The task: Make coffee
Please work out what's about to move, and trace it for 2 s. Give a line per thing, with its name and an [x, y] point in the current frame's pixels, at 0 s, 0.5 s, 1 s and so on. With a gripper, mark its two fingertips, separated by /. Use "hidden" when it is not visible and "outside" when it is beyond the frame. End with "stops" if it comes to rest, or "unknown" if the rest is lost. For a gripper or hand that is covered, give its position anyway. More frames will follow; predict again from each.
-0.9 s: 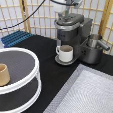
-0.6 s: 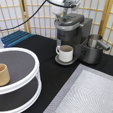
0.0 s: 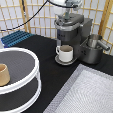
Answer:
robot gripper: [61, 25]/[67, 19] [61, 24]/[66, 19] [59, 16]/[66, 10] [50, 22]/[60, 16] [48, 25]/[58, 19]

